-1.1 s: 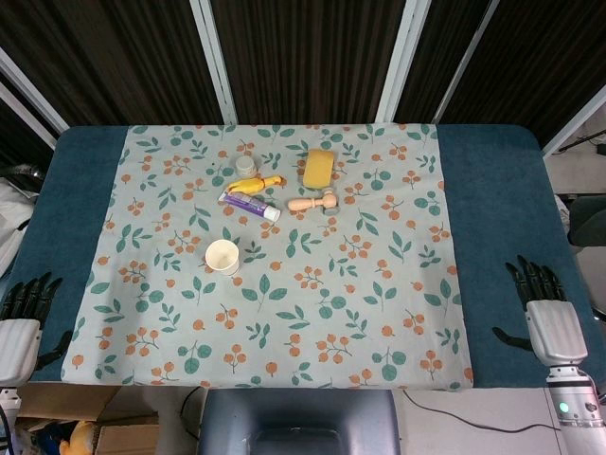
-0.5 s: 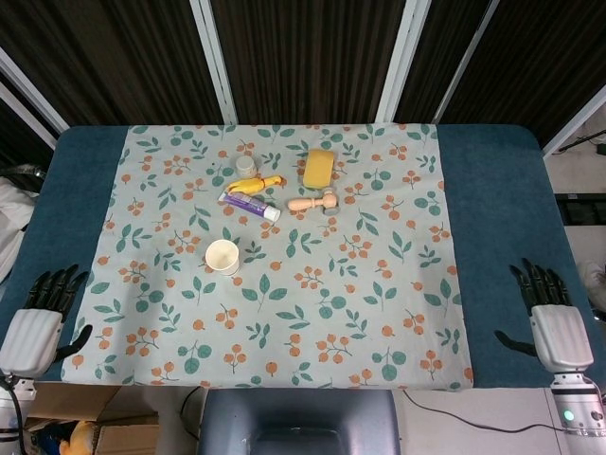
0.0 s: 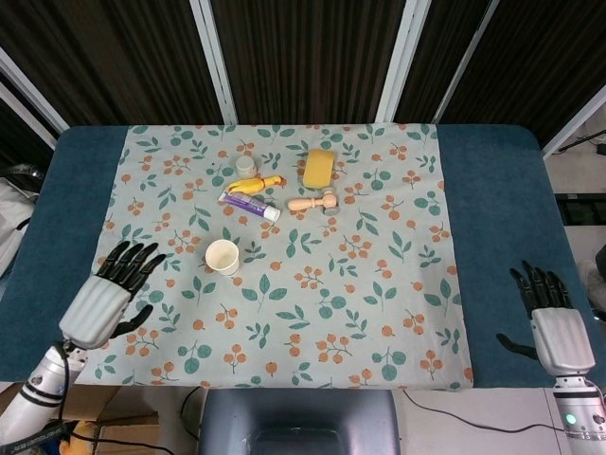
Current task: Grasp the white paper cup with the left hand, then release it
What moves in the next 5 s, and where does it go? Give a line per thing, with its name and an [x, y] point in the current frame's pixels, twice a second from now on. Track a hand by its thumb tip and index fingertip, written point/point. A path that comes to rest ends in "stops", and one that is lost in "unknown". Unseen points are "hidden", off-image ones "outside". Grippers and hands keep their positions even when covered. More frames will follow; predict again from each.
white paper cup: [223, 257] [223, 257] [223, 257] [223, 257] [223, 257] [232, 257] [239, 260] [230, 265] [225, 268] stops
left robot hand: [151, 305]/[165, 255] [225, 299]/[255, 256] [237, 284]/[265, 245] [230, 272]/[247, 239] [231, 272]/[246, 247] [236, 269]/[247, 248] [237, 267]/[245, 246] [228, 271]/[233, 240] [221, 273]/[231, 230] [227, 279]/[251, 243] [234, 280]/[258, 252]

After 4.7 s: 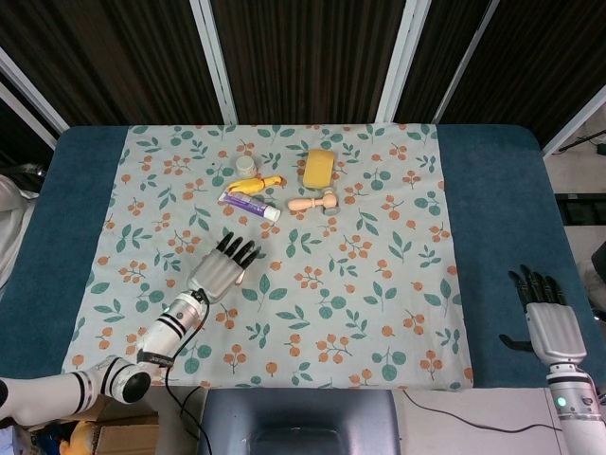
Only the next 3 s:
white paper cup: [225, 268] [225, 267] [231, 264] [233, 254] [221, 255] [220, 260] [221, 262]
left robot hand: [232, 281]/[260, 249] [235, 279]/[256, 254] [242, 276]/[257, 254] [240, 261]/[246, 236] [227, 258]/[229, 233] [225, 262]/[218, 225] [191, 278]/[189, 232]

